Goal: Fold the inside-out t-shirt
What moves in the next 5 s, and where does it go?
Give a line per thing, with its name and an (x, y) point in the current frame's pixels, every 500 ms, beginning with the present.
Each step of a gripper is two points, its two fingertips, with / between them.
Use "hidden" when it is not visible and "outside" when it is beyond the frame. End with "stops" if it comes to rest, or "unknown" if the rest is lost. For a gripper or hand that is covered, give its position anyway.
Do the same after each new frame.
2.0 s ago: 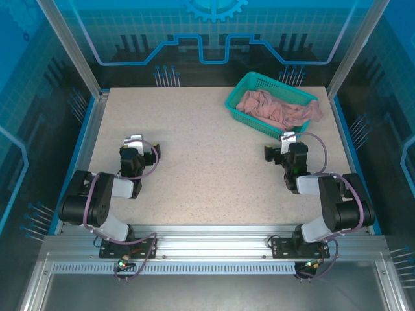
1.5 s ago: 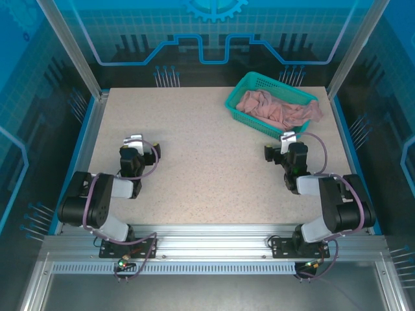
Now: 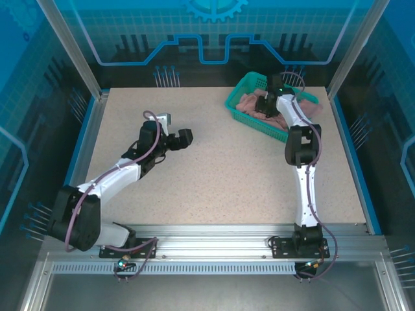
pink t-shirt: (278, 110) (244, 123) (210, 135) (184, 145) (184, 145) (184, 145) (184, 145) (186, 145) (201, 146) (220, 149) (224, 149)
green plastic basket: (271, 106) (271, 106) (271, 106) (275, 106) (297, 108) (319, 109) (322, 110) stops
robot's left gripper: (170, 135)/(189, 133) (153, 136)/(175, 132) (116, 144)/(136, 132) (133, 148)/(153, 139) (137, 147)/(156, 137) (148, 152)/(168, 145) (176, 146)/(177, 145) (170, 140)/(170, 140) (170, 121)/(171, 121) (168, 113)/(182, 108) (170, 148)/(188, 143)
robot's right gripper: (258, 110)/(263, 112) (245, 53)/(247, 52) (199, 120)/(216, 114) (250, 125)/(263, 116) (287, 120)/(291, 120) (282, 107)/(297, 103) (215, 120)/(233, 111) (195, 165)/(203, 163) (246, 120)/(246, 120) (255, 142)/(271, 141) (252, 161)/(263, 160)

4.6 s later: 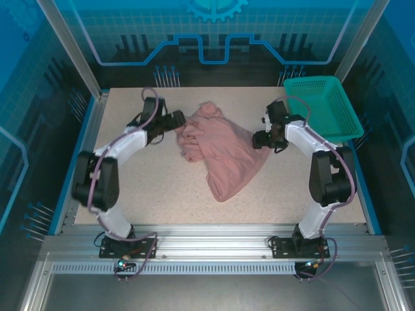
pink t-shirt: (224, 149) (224, 149) (223, 150) (221, 133) (215, 133) (209, 133) (208, 134) (209, 133) (209, 131) (209, 125) (215, 134)
robot's left gripper: (163, 124)/(181, 118) (170, 149)/(188, 145) (183, 167)/(200, 166) (196, 167)/(210, 171) (217, 177)/(231, 187) (197, 156)/(214, 160) (179, 158)/(201, 165) (177, 153)/(194, 157) (184, 149)/(185, 149) (162, 85)/(162, 85) (149, 95)/(150, 95)
robot's right gripper: (257, 146)/(273, 145) (253, 159)/(263, 158) (257, 160)/(258, 159) (239, 105)/(239, 105) (209, 92)/(210, 92) (206, 92)/(207, 92) (204, 90)/(204, 90) (203, 90)/(204, 90) (210, 91)/(210, 91) (254, 69)/(254, 69) (268, 104)/(269, 103)

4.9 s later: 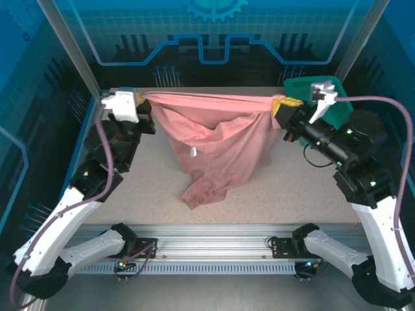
pink t-shirt: (216, 139) (210, 115) (209, 95) (211, 124) (209, 131) (210, 131) (210, 131) (208, 130) (207, 130) (207, 130) (208, 125)
robot's left gripper: (143, 95)/(144, 95) (159, 46)/(159, 46) (124, 31)/(124, 31) (204, 180)/(205, 180) (207, 166)/(207, 166) (200, 154)/(200, 154) (192, 147)/(192, 147) (180, 132)/(181, 132) (183, 157)/(201, 158) (196, 163)/(203, 165) (185, 149)/(185, 149)
robot's right gripper: (275, 100)/(276, 100) (251, 52)/(252, 52) (283, 50)/(284, 50) (275, 161)/(280, 162) (242, 166)/(254, 165) (226, 170)/(241, 159) (230, 157)/(240, 150) (234, 137)/(234, 137) (227, 134)/(227, 134) (228, 131)/(228, 131) (243, 118)/(243, 118)

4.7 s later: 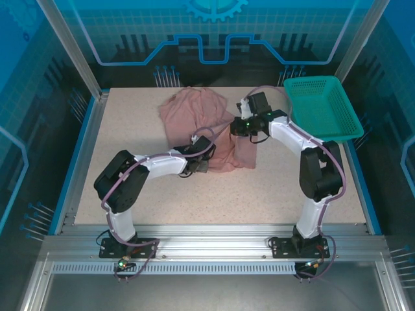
pink t-shirt: (207, 130) (209, 121) (207, 86) (205, 51) (217, 106) (220, 87) (220, 94) (222, 128) (223, 140) stops
robot's left gripper: (197, 162)/(197, 162) (165, 124)/(166, 124) (158, 114)/(158, 114) (102, 8)/(102, 8) (95, 35)/(96, 35) (140, 20)/(141, 20) (122, 33)/(122, 33) (179, 168)/(180, 168) (198, 171)/(213, 180) (231, 157)/(242, 167) (241, 162)/(241, 162)
robot's right gripper: (231, 131)/(231, 131) (255, 105)/(255, 105) (266, 116)/(267, 116) (307, 8)/(308, 8) (336, 57)/(337, 57) (300, 30)/(300, 30) (305, 31)/(306, 31) (282, 143)/(282, 143) (278, 146)/(279, 146) (279, 147)/(280, 147) (279, 151)/(289, 152)

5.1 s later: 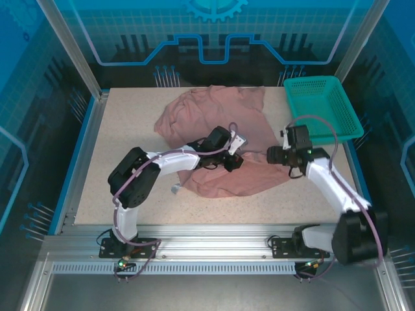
pink t-shirt: (223, 141) (222, 141) (220, 139) (224, 143) (223, 147) (216, 151) (213, 154) (213, 148) (215, 148) (217, 148) (228, 136)
robot's left gripper: (241, 162)/(242, 162) (237, 155)/(237, 155) (234, 142)/(235, 142) (241, 142)/(241, 142) (245, 143)/(246, 143) (242, 134)/(242, 135) (232, 119)/(232, 120) (189, 97)/(189, 97) (157, 97)/(158, 97) (170, 125)/(170, 125) (178, 148)/(180, 147)
robot's right gripper: (271, 155)/(288, 156) (235, 181)/(244, 177) (225, 168)/(233, 163) (225, 158)/(233, 154) (222, 148)/(230, 144) (220, 145)/(233, 138) (223, 153)/(232, 149) (229, 157)/(229, 157) (227, 139)/(227, 139) (224, 117)/(225, 117) (240, 94)/(240, 94)

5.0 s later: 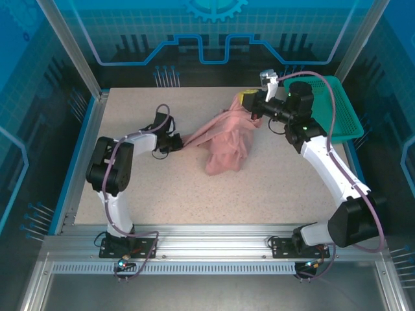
pink t-shirt: (228, 136) (228, 143) (228, 132) (225, 133) (224, 145) (222, 145) (201, 149) (198, 151) (203, 151) (208, 154) (210, 152)
robot's left gripper: (178, 147)/(180, 147) (208, 133)/(219, 134) (233, 153)/(233, 154) (209, 155)/(218, 161) (204, 135)/(212, 135) (196, 128)/(196, 128) (192, 119)/(192, 119) (200, 126)/(200, 126) (194, 128)/(195, 128) (192, 142)/(205, 145) (199, 138)/(210, 143)
robot's right gripper: (240, 95)/(240, 95) (231, 103)/(231, 103) (230, 77)/(230, 77) (229, 95)/(229, 95) (228, 106)/(228, 106) (252, 104)/(253, 104) (260, 136)/(269, 134) (215, 151)/(225, 143) (232, 134)/(232, 134) (239, 127)/(239, 127) (241, 126)/(241, 126)

